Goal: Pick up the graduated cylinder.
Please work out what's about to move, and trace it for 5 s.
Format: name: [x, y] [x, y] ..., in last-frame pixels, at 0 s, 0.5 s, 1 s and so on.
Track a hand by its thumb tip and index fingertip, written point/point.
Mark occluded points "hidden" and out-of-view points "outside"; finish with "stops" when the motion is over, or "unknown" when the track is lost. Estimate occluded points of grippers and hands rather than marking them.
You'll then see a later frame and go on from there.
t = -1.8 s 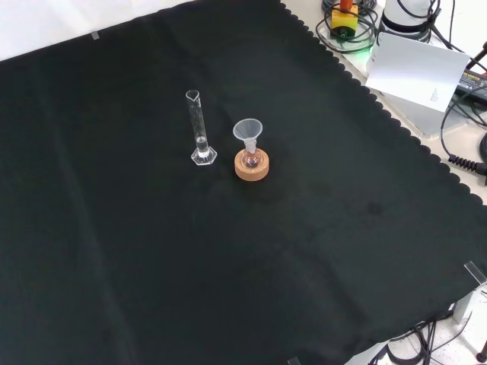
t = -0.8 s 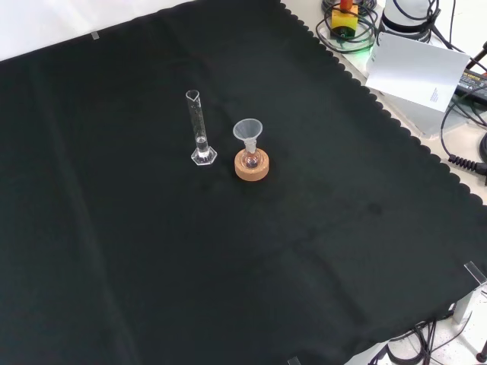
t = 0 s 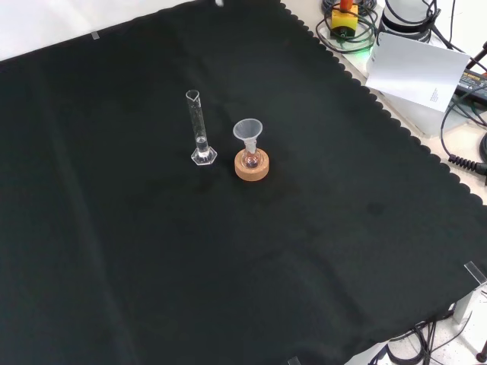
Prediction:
white and black robot hand: [220, 5]/[175, 0] [216, 40]/[169, 34] [210, 55]/[162, 48] [204, 41]/[153, 32] [219, 91]/[171, 88] [226, 104]/[176, 103] [221, 113]/[174, 111] [218, 119]/[174, 117] [215, 122]/[172, 121] [215, 125]/[173, 124] [215, 127]/[175, 126]

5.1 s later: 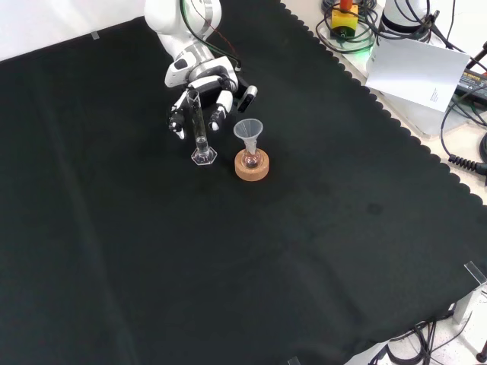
glass graduated cylinder: [199, 130] [199, 130] [199, 130] [199, 130] [199, 130] [199, 130] [199, 128] [197, 123] [194, 111] [196, 102] [197, 89]
white and black robot hand: [215, 128]/[175, 127] [215, 129]/[177, 128] [214, 130]/[180, 130] [213, 129]/[180, 130] [213, 130]/[181, 130] [212, 130]/[182, 129] [209, 128]/[185, 127] [206, 123]/[186, 122] [203, 113]/[183, 111] [205, 106]/[186, 103] [208, 93]/[188, 91]

